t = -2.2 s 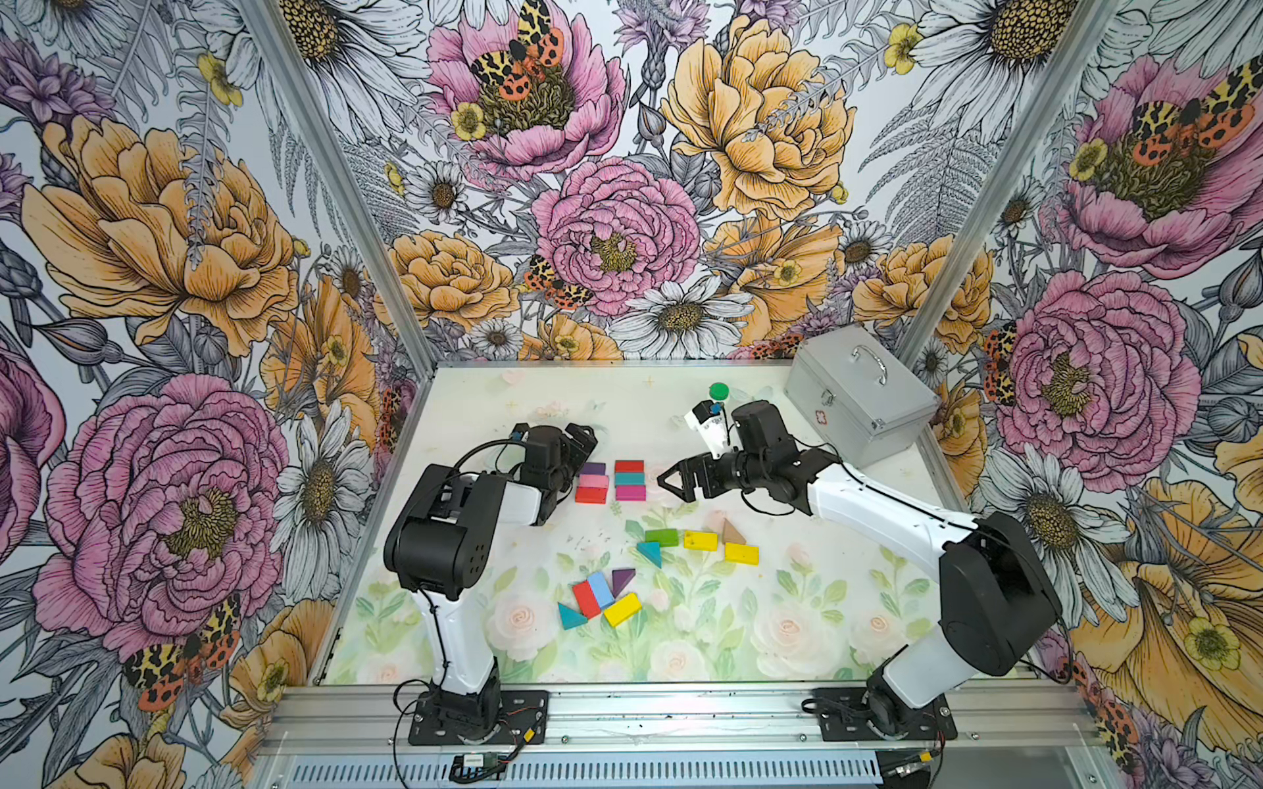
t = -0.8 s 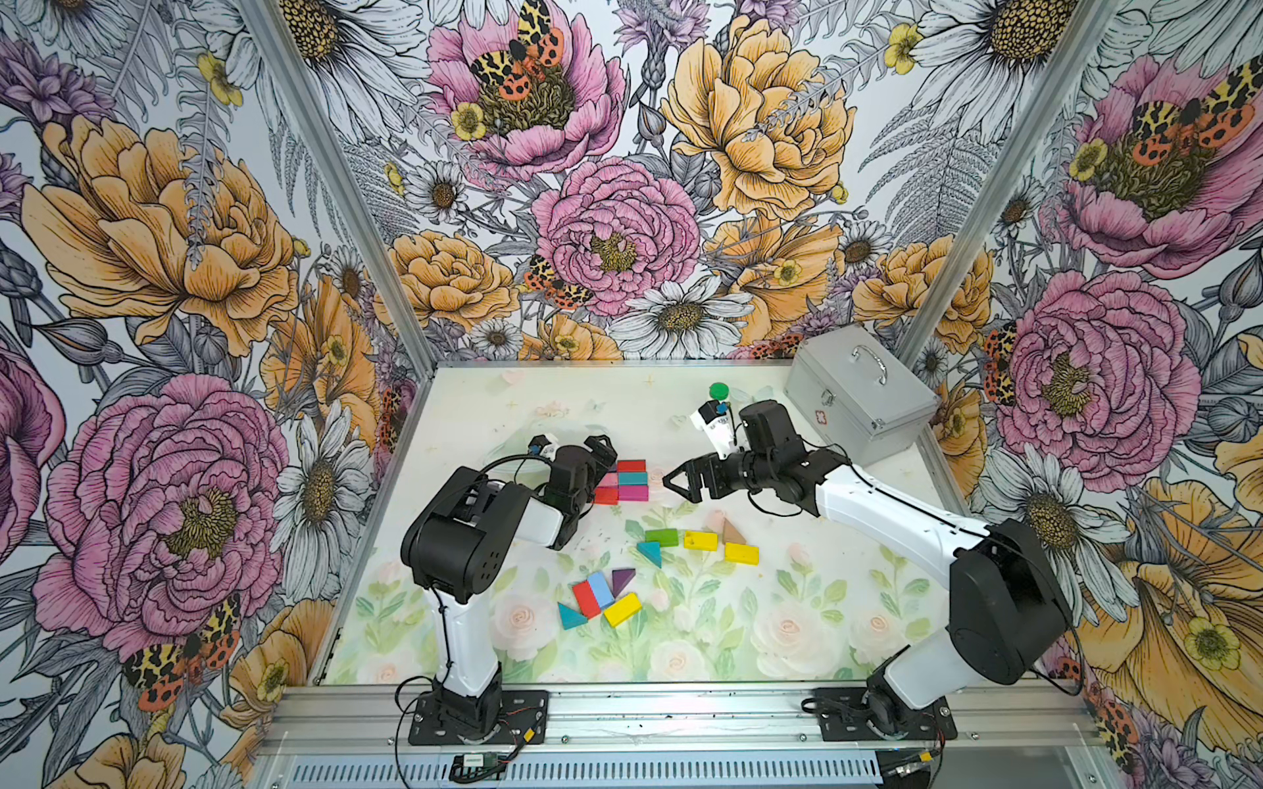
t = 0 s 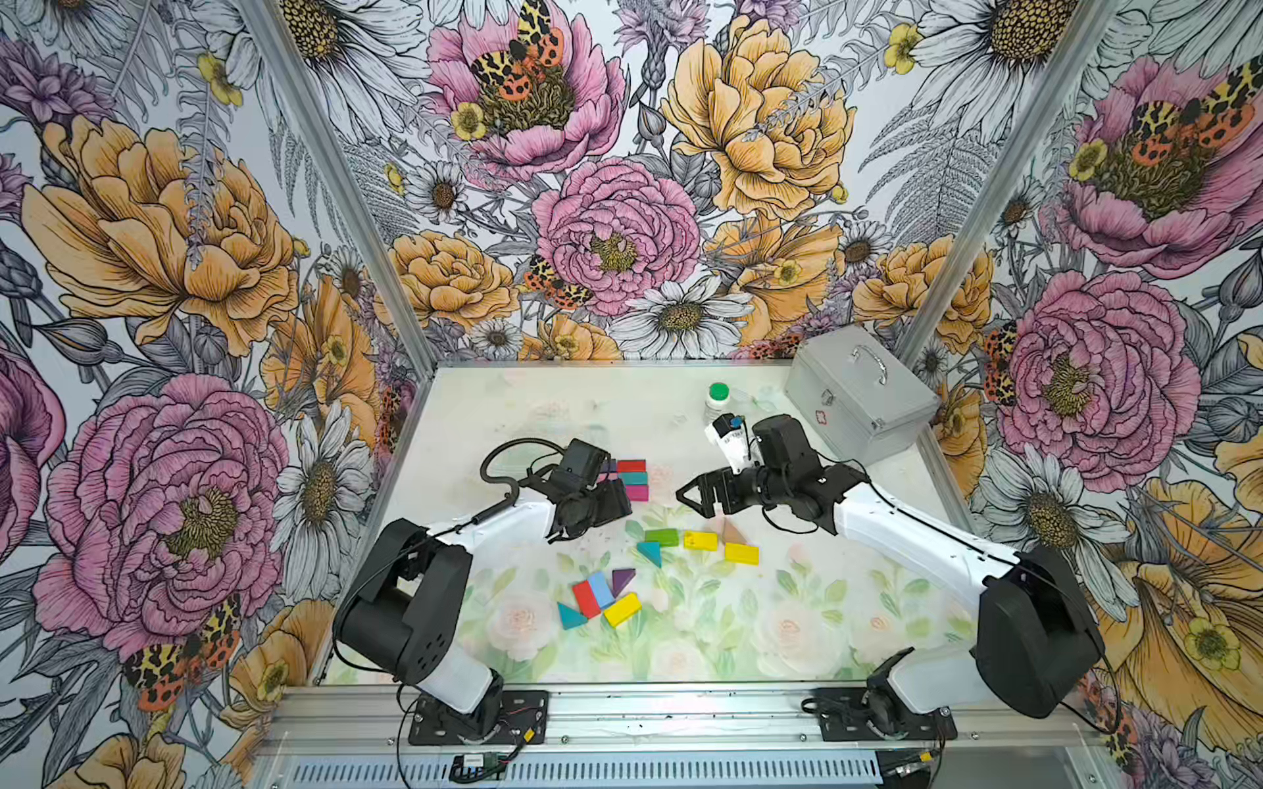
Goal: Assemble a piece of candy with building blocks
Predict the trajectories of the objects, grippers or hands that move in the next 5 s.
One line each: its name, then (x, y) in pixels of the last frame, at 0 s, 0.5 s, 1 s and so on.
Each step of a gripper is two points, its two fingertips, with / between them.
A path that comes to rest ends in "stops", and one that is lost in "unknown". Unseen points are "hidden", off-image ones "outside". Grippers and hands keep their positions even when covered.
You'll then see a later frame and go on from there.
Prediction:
left gripper: (614, 513)/(626, 507) (625, 513)/(637, 507) (628, 507)/(639, 501) (628, 502)/(640, 496) (628, 497)/(641, 491) (620, 498)/(630, 489) (640, 498)/(652, 490) (658, 501)/(671, 495) stops
right gripper: (675, 495)/(707, 517) (679, 495)/(708, 517) (679, 495)/(708, 517) (679, 495)/(708, 517) (679, 495)/(708, 517) (684, 502)/(714, 524) (692, 510)/(723, 532) (699, 509)/(728, 530) stops

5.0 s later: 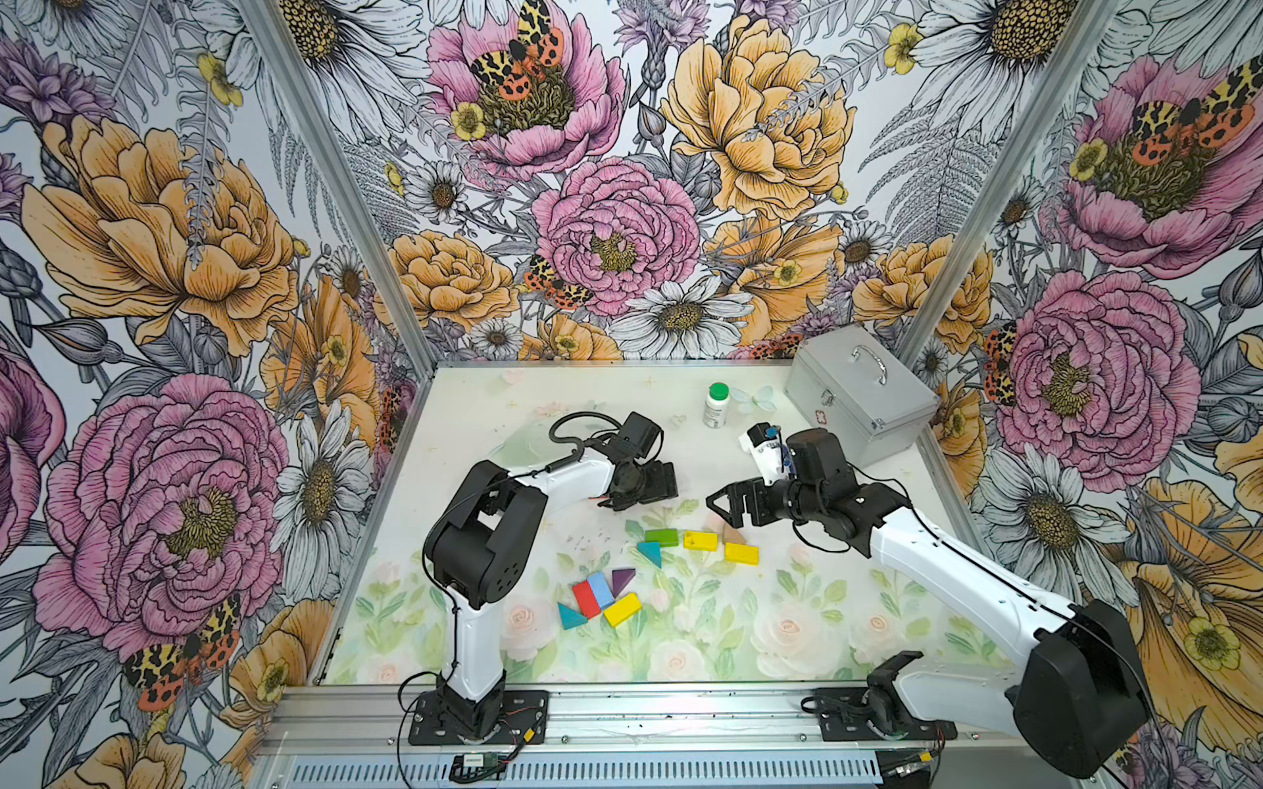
left gripper: (659, 497)/(673, 491) (604, 519)/(616, 503) (606, 549)/(624, 539) (608, 580)/(632, 575) (609, 579)/(635, 581) (611, 574)/(635, 580) (612, 574)/(634, 580) (607, 565)/(632, 569) (606, 572)/(631, 576) stops
right gripper: (707, 503)/(736, 527) (708, 525)/(738, 552) (699, 544)/(730, 570) (691, 562)/(722, 588) (691, 558)/(722, 584) (696, 550)/(724, 575) (703, 542)/(731, 569) (709, 536)/(737, 565) stops

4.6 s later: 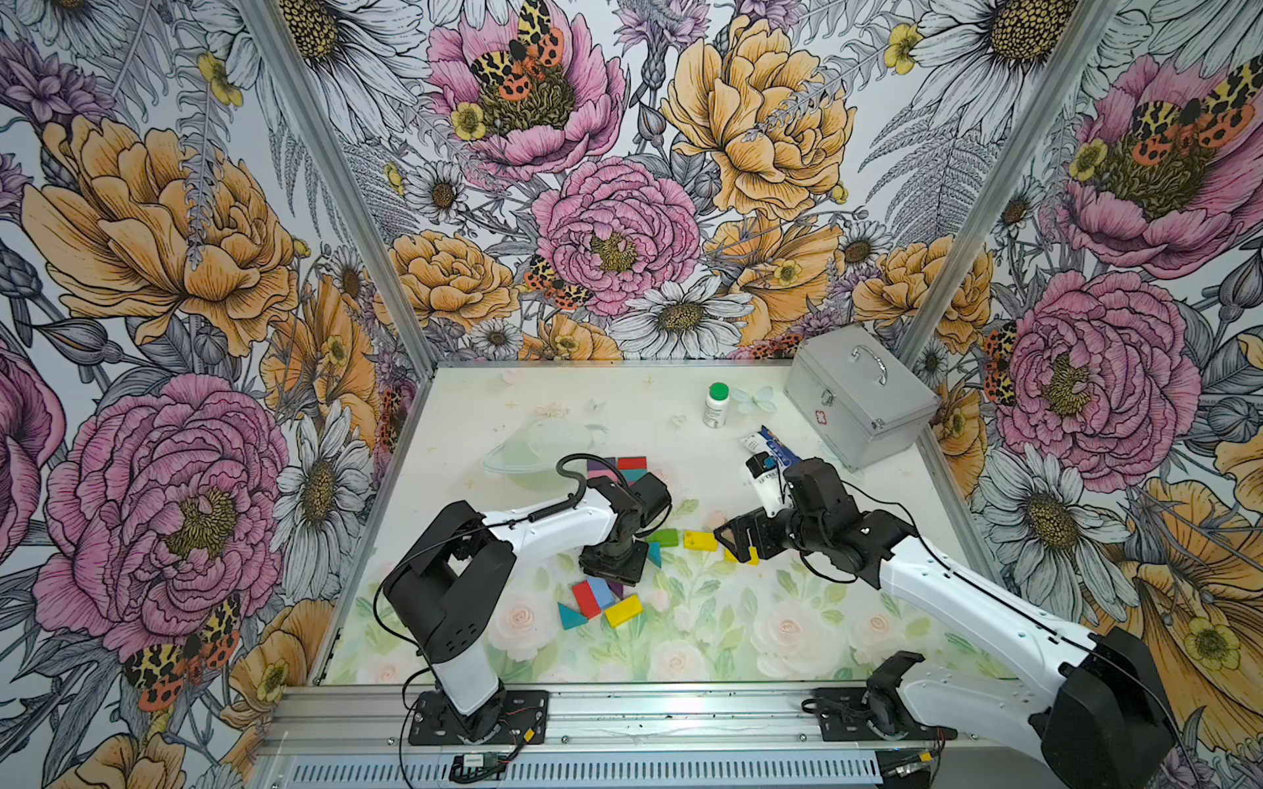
purple triangular block: (616, 584) (616, 584) (616, 584) (616, 584) hidden (621, 434) (618, 434) (621, 435) (633, 439) stops
left gripper: (606, 578)/(631, 584) (607, 580)/(630, 585) (608, 582)/(629, 586) (612, 540)/(632, 544) (615, 458)/(637, 461) (609, 430)/(631, 430) (607, 430)/(628, 430) (610, 432)/(632, 432) (622, 437)/(643, 439) (628, 434)/(649, 438) (633, 434)/(656, 439)
right gripper: (714, 533)/(742, 562) (714, 533)/(742, 562) (714, 533)/(742, 562) (710, 525)/(737, 553) (695, 508)/(723, 532) (683, 496)/(712, 518) stops

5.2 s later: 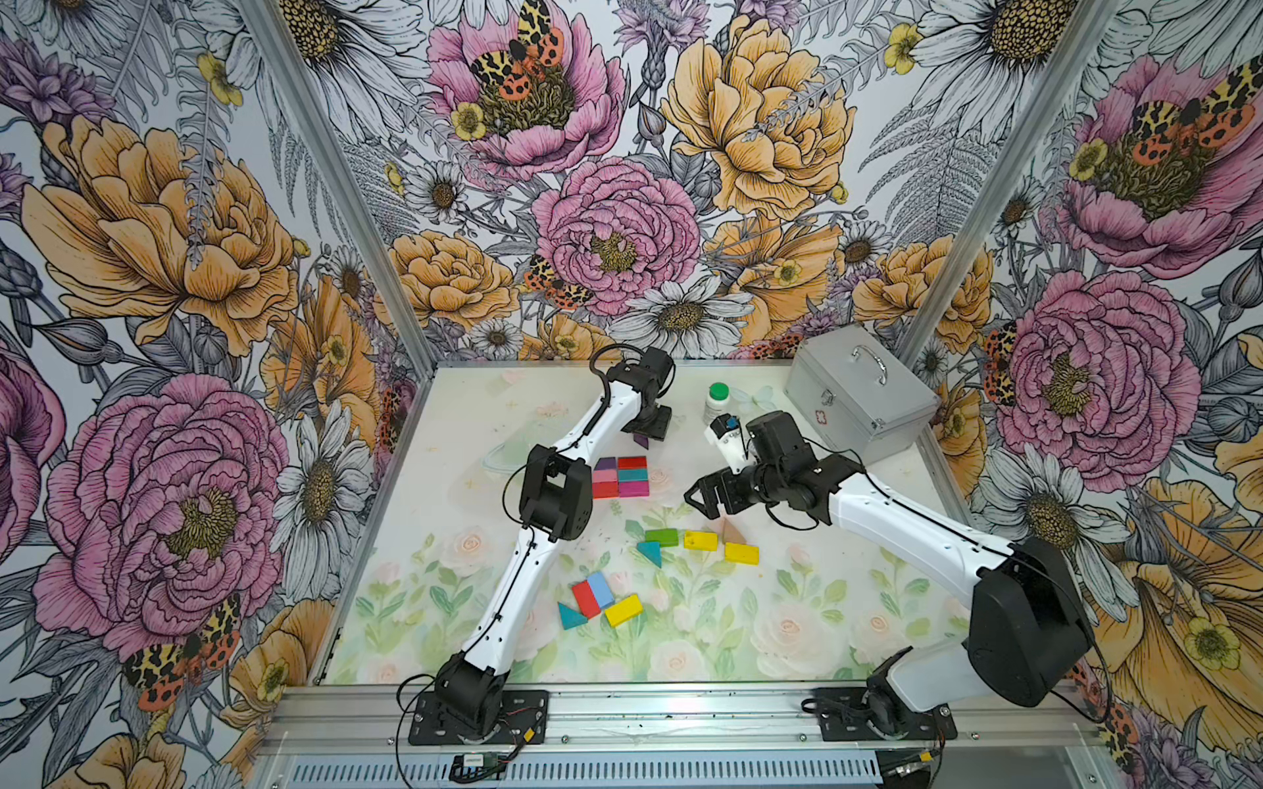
right gripper: (685, 495)/(712, 517) (685, 495)/(712, 517) (685, 495)/(712, 517) (675, 503)/(703, 525) (677, 498)/(704, 521) (671, 514)/(700, 540) (662, 529)/(696, 557) (659, 522)/(694, 552) stops

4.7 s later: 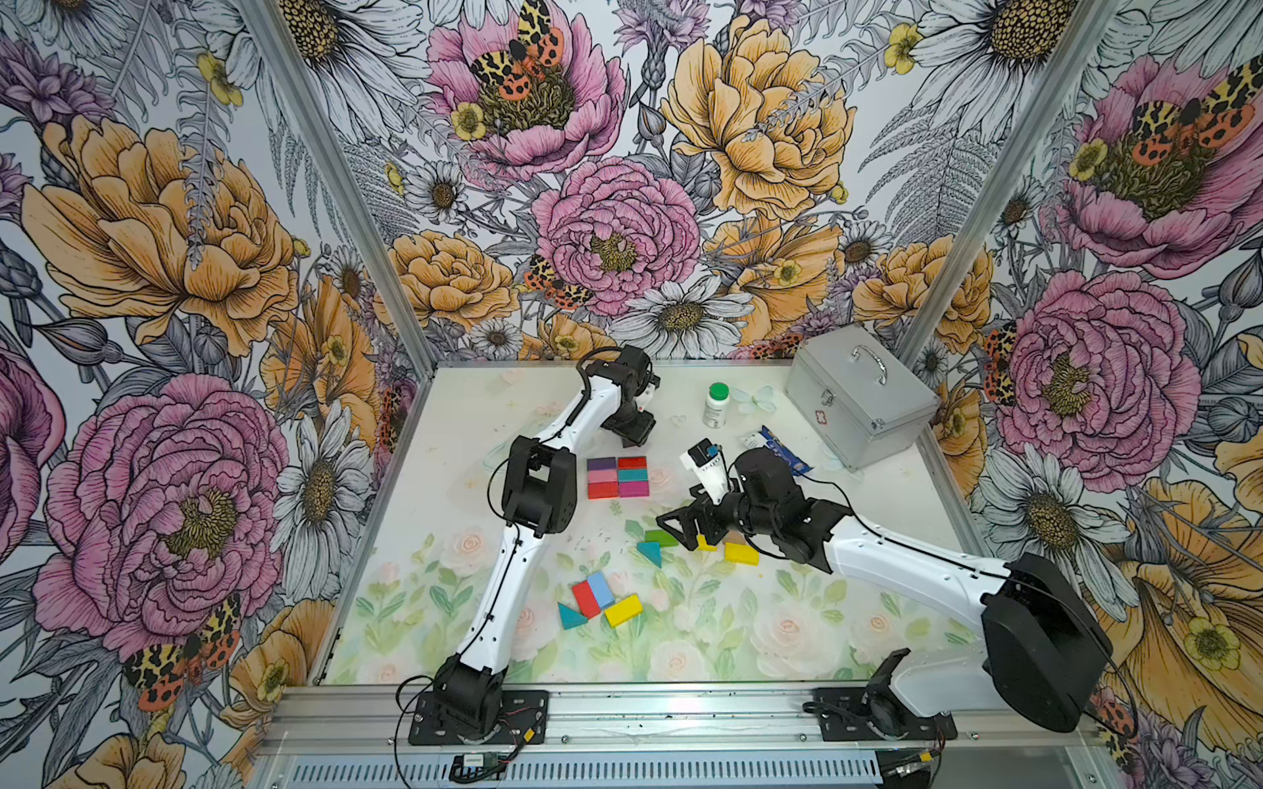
left gripper: (622, 436)/(641, 444) (612, 436)/(633, 442) (602, 436)/(626, 440) (604, 438)/(627, 441) (605, 439)/(629, 442) (606, 439)/(629, 441) (606, 438)/(629, 440) (606, 441)/(629, 443) (606, 442)/(631, 444) (590, 484)/(615, 486) (570, 538)/(594, 538)
right gripper: (655, 519)/(693, 548) (656, 517)/(693, 547) (657, 515)/(693, 546) (662, 520)/(698, 551) (667, 525)/(704, 556) (670, 527)/(708, 559) (673, 525)/(711, 559) (676, 525)/(714, 560) (680, 523)/(717, 559) (683, 530)/(718, 565) (686, 539)/(718, 572)

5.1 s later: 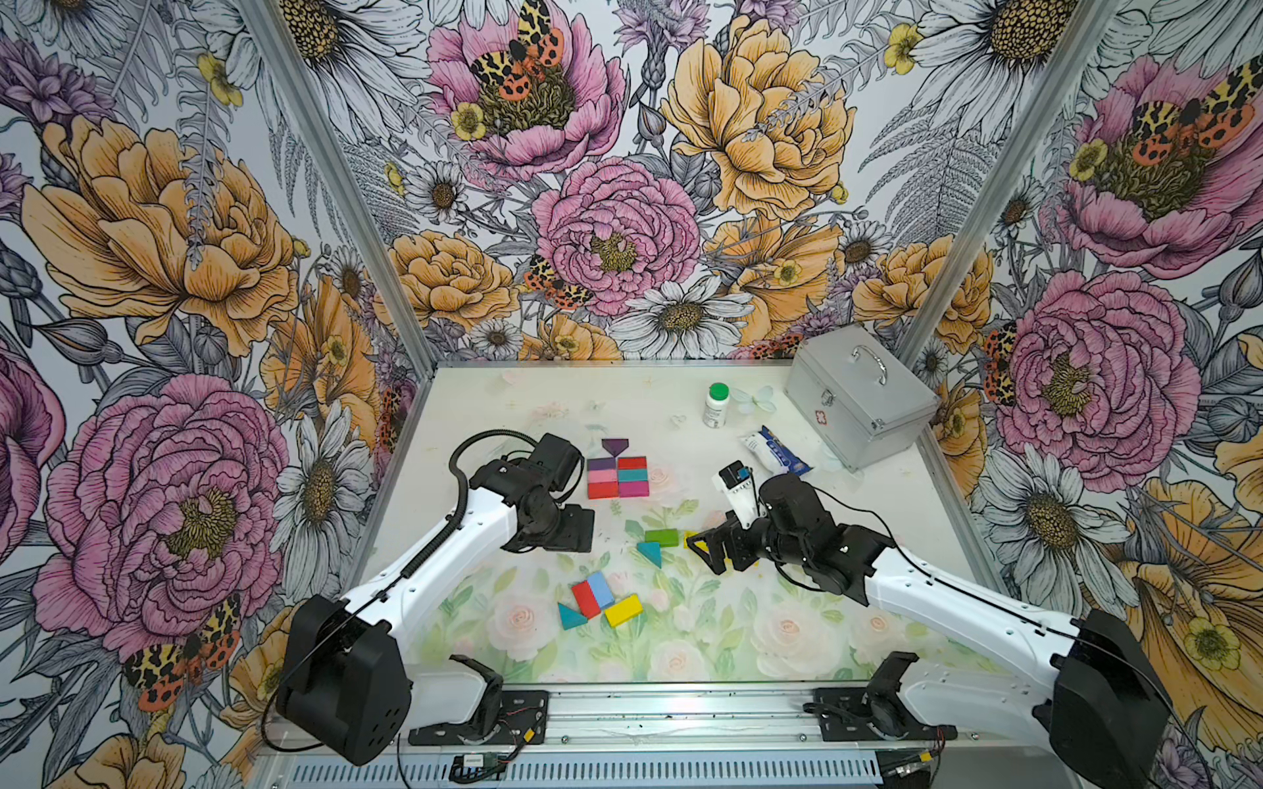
teal triangular block: (570, 617) (570, 617) (570, 617) hidden hidden hidden hidden hidden hidden (620, 527) hidden
left gripper: (566, 548)/(590, 548) (565, 589)/(590, 583) (562, 619)/(587, 609) (560, 629)/(584, 619) (564, 632)/(586, 622) (568, 629)/(590, 621) (584, 589)/(605, 584) (598, 554)/(620, 553) (609, 537)/(632, 540) (620, 520)/(643, 527) (630, 533)/(653, 536)
right gripper: (687, 540)/(718, 574) (662, 577)/(700, 606) (644, 598)/(686, 624) (641, 595)/(684, 623) (652, 582)/(694, 611) (662, 569)/(703, 600) (667, 567)/(708, 598) (675, 563)/(715, 597) (681, 561)/(720, 595) (687, 559)/(725, 594) (693, 548)/(727, 587)

